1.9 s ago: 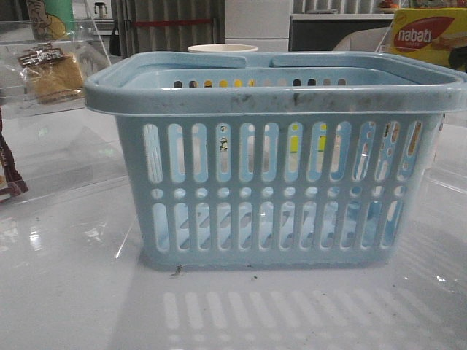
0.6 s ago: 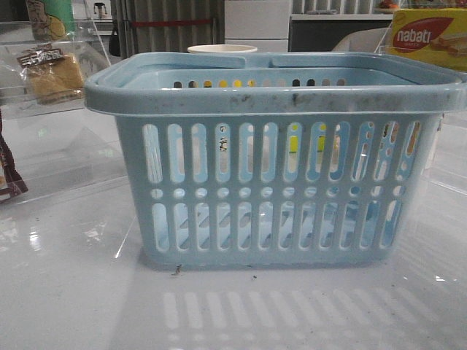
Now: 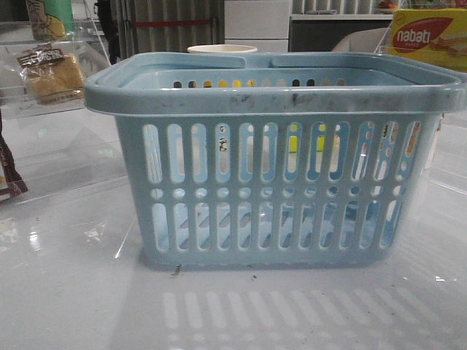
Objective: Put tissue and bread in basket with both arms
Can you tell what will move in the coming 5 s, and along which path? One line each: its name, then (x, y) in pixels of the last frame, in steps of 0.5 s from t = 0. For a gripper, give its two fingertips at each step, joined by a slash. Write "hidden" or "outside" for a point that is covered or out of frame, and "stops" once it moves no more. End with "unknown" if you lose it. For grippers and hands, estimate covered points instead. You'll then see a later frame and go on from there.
black tissue pack: hidden (341, 77) (336, 149) (341, 223) (341, 226) stops
right gripper: outside (326, 84)/(347, 80) (314, 80)/(353, 76) (305, 63)/(366, 59) outside outside outside outside outside outside outside

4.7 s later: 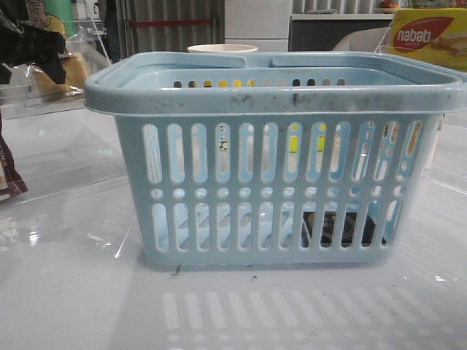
bread in clear wrapper: (58, 73) hidden hidden hidden hidden (205, 191) (206, 195) stops
left gripper: (62, 82)/(7, 82) outside outside outside outside (210, 68)/(173, 65) outside outside outside outside outside

